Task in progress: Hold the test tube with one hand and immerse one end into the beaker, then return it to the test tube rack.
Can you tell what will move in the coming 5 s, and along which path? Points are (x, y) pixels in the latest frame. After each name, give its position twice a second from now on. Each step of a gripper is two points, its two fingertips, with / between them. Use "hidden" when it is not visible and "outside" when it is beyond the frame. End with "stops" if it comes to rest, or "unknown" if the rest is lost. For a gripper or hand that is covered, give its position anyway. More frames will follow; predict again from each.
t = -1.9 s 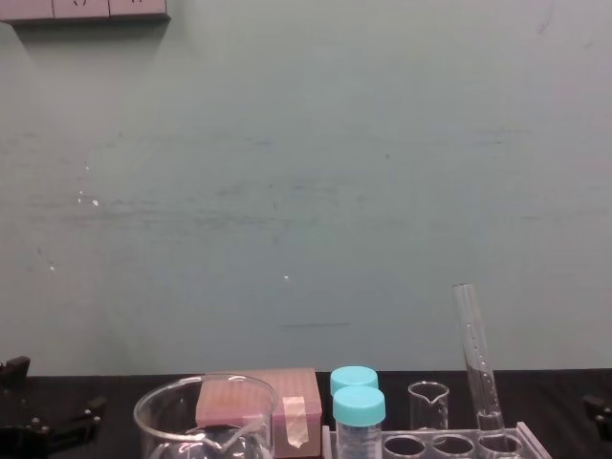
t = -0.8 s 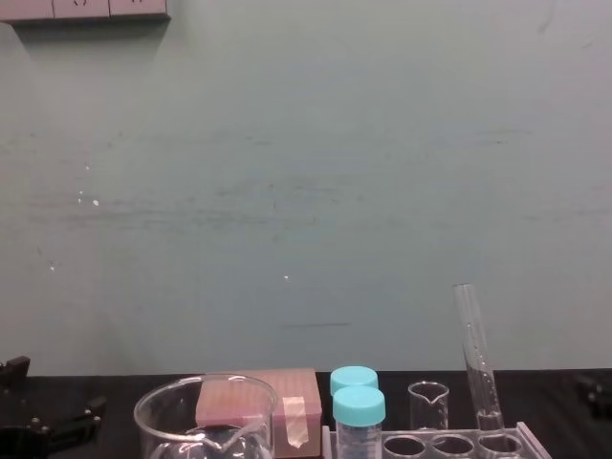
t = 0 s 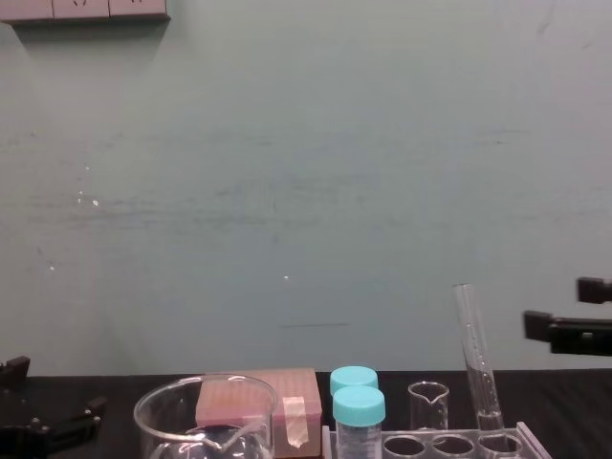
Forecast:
glass test tube: (485, 399) (485, 399) (485, 399) (485, 399) (485, 399) (485, 399) (485, 399) (489, 397) (492, 395) (493, 394) (494, 372)
right gripper: (529, 325)/(581, 290) (470, 339)/(514, 302) (458, 350)/(504, 317) (436, 367)/(480, 336) (427, 368)/(473, 337) (428, 367)/(474, 336) (429, 365)/(472, 336) (437, 360)/(466, 340) (446, 355)/(459, 344) (447, 354)/(460, 343) (449, 331)/(463, 321)

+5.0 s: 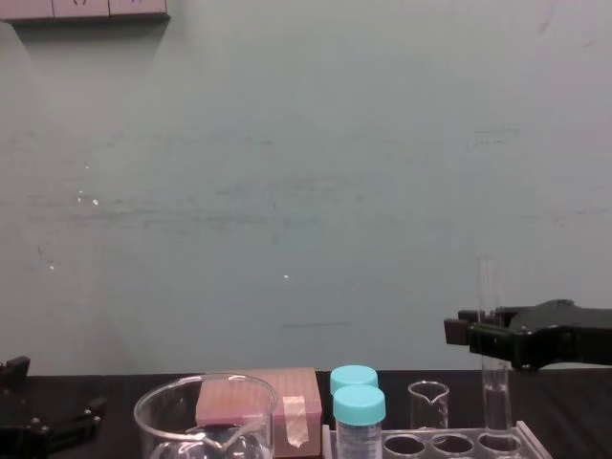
glass test tube: (494, 372) (498, 335) (501, 303) (503, 291) (504, 286) (505, 287) (501, 287) (489, 283) (445, 256) (393, 231) (363, 218)
right gripper: (449, 331)/(463, 321) (454, 293)/(467, 285) (458, 259)/(473, 252) (460, 247)/(475, 240) (462, 243)/(476, 236) (463, 244)/(477, 237) (460, 244)/(473, 238) (447, 242)/(460, 235) (405, 216)/(418, 209) (352, 190)/(365, 183) (322, 176)/(333, 168)

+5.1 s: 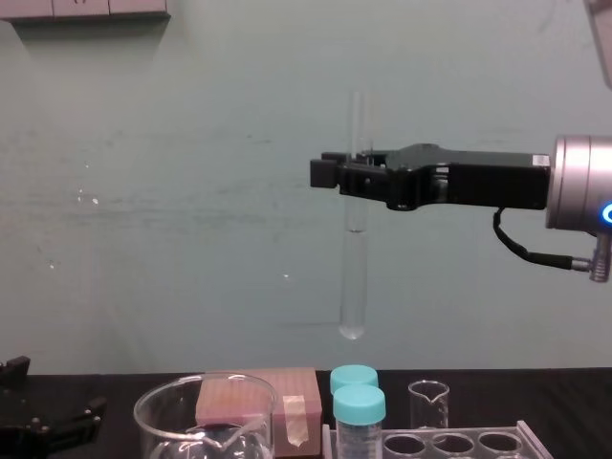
glass test tube: (357, 215) (319, 198) (277, 199) (236, 221) (221, 253) (212, 286) (206, 315) (208, 332) (211, 349) (212, 358) (212, 361)
right gripper: (316, 173)/(326, 165) (277, 155)/(287, 147) (231, 152)/(242, 144) (187, 173)/(198, 166) (170, 206)/(181, 197) (160, 240)/(171, 230) (152, 271)/(164, 260) (155, 289)/(167, 277) (157, 306)/(170, 294) (158, 316)/(170, 303) (157, 319)/(170, 307)

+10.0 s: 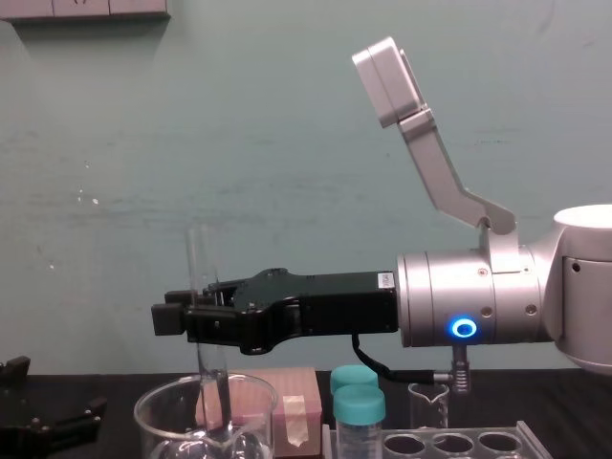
glass test tube: (211, 361) (211, 354) (211, 346) (213, 327) (224, 262) (265, 217) (323, 211) (384, 224) (436, 253) (476, 291) (490, 310)
right gripper: (157, 319)/(169, 307) (157, 313)/(170, 300) (157, 306)/(170, 293) (161, 287)/(173, 275) (176, 219)/(188, 210) (222, 173)/(234, 166) (282, 164)/(295, 158) (344, 181)/(358, 174) (394, 209)/(409, 202) (434, 246)/(450, 240) (446, 264)/(463, 257)

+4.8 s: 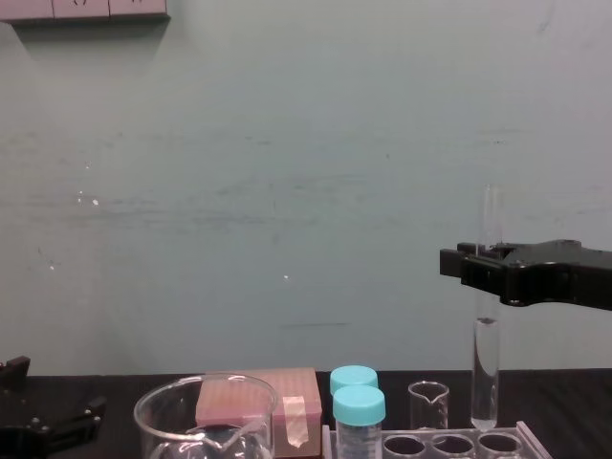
glass test tube: (488, 307) (492, 314) (504, 326) (497, 358) (491, 386) (491, 390) (491, 390) (486, 396) stops
right gripper: (445, 262)/(462, 255) (448, 268)/(465, 260) (460, 279)/(476, 272) (453, 313)/(469, 305) (446, 344)/(462, 335) (446, 349)/(461, 339) (446, 348)/(462, 339) (433, 354)/(470, 334) (426, 358)/(477, 330) (437, 294)/(494, 269) (528, 198)/(597, 181)

